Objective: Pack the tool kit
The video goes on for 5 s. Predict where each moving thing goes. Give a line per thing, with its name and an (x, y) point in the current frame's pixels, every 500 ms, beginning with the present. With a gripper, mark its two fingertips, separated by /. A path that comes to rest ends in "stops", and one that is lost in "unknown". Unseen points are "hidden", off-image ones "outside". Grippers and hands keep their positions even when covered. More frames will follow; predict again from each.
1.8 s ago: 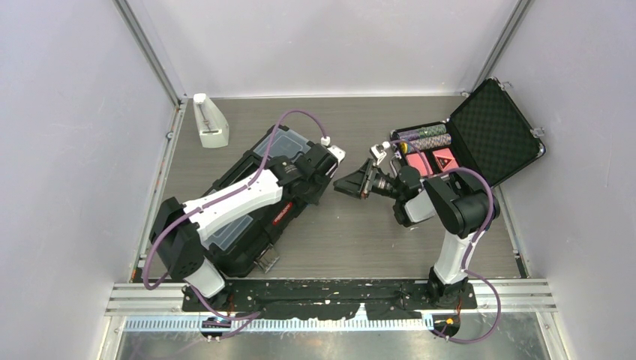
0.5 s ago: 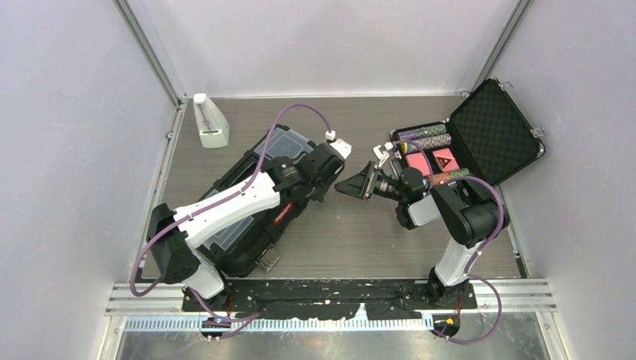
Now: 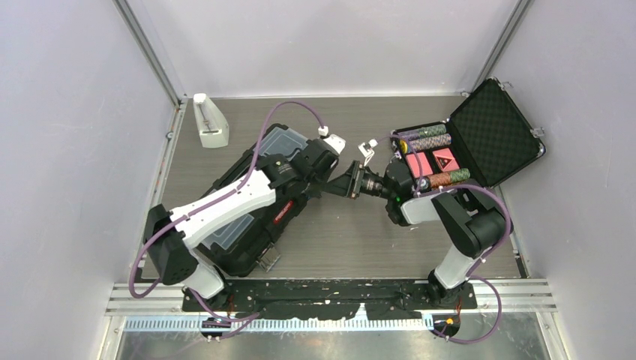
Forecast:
left gripper: (312, 197)/(320, 193) (305, 193)/(313, 182) (308, 195)/(315, 185) (305, 194)/(313, 185) (306, 194)/(315, 186) (309, 188)/(318, 182) (311, 192)/(320, 186) (311, 194)/(320, 188) (309, 193)/(318, 187) (282, 180)/(290, 161) (247, 166)/(251, 132)
right gripper: (323, 184)/(323, 189) (320, 191)/(320, 195) (319, 190)/(319, 194) (316, 188)/(316, 192) (316, 189)/(316, 193) (316, 189)/(316, 193) (317, 193)/(317, 198) (317, 199)/(317, 204) (314, 199)/(314, 203) (312, 193)/(312, 197) (309, 188)/(309, 192)

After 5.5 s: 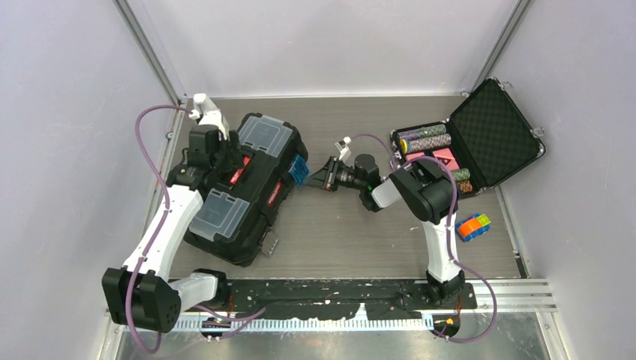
black toolbox with blue latches: (245, 189) (253, 182) (285, 180) (291, 172) (275, 161) stops
left gripper: (236, 167)/(235, 135) (243, 162)/(242, 129) (274, 154)/(274, 122) (284, 157)/(283, 124) (271, 194)/(271, 160) (270, 217)/(272, 185) (272, 214)/(275, 183) (280, 215)/(285, 187) (287, 216)/(294, 191) (294, 217)/(303, 196) (301, 218)/(310, 203)
right gripper: (304, 179)/(304, 183) (302, 177)/(302, 182) (317, 198)/(317, 205) (321, 189)/(321, 197) (307, 174)/(308, 180) (296, 205)/(297, 210) (298, 205)/(299, 209) (299, 205)/(300, 209) (300, 204)/(301, 209) (300, 203)/(301, 208) (303, 199)/(304, 205)

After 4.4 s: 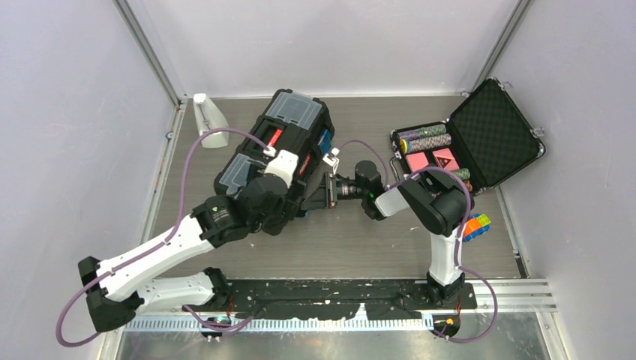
left gripper: (293, 217)/(302, 195) (299, 218)/(308, 202) (306, 219)/(314, 206) (306, 215)/(315, 204) (305, 212)/(314, 202) (303, 212)/(311, 201) (299, 213)/(308, 203) (296, 212)/(305, 202) stops
right gripper: (300, 204)/(301, 209) (302, 200)/(303, 205) (303, 198)/(304, 204) (303, 198)/(304, 204) (309, 190)/(310, 197) (319, 179)/(320, 186) (315, 184)/(315, 191) (302, 196)/(303, 203) stops

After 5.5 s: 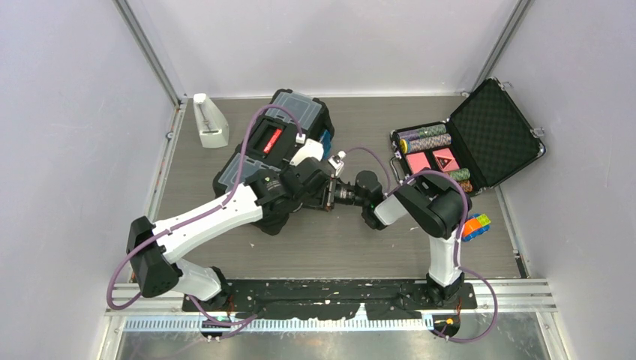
left gripper: (295, 209)/(304, 201) (295, 209)/(304, 201) (295, 209)/(304, 201) (295, 209)/(304, 201) (293, 209)/(302, 201) (292, 208)/(302, 201) (281, 198)/(288, 180) (258, 175)/(258, 139) (248, 165)/(247, 129) (245, 162)/(240, 127) (249, 159)/(237, 127)
right gripper: (301, 199)/(302, 205) (300, 196)/(301, 203) (300, 197)/(301, 204) (301, 202)/(302, 208) (298, 205)/(299, 210) (297, 206)/(298, 211) (298, 208)/(299, 212) (300, 207)/(301, 211) (294, 202)/(295, 206) (289, 205)/(290, 209) (287, 208)/(288, 212)

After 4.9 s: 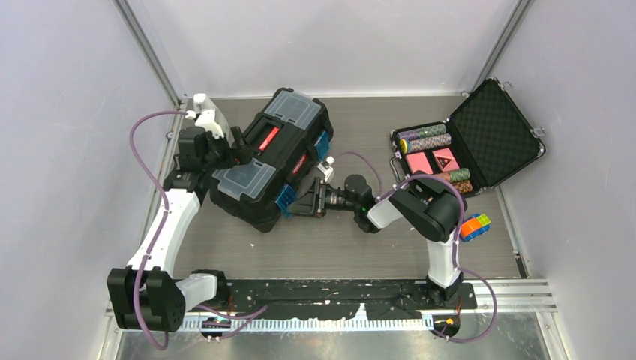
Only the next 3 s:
left gripper: (247, 159)/(236, 127) (252, 158)/(240, 126) (257, 157)/(245, 126) (257, 165)/(246, 132) (213, 202)/(207, 172) (206, 224)/(197, 192) (220, 220)/(212, 192)
right gripper: (286, 208)/(287, 212) (290, 209)/(291, 213) (293, 210)/(294, 215) (339, 180)/(343, 183) (400, 160)/(430, 156) (449, 173)/(484, 179) (454, 175)/(491, 184)

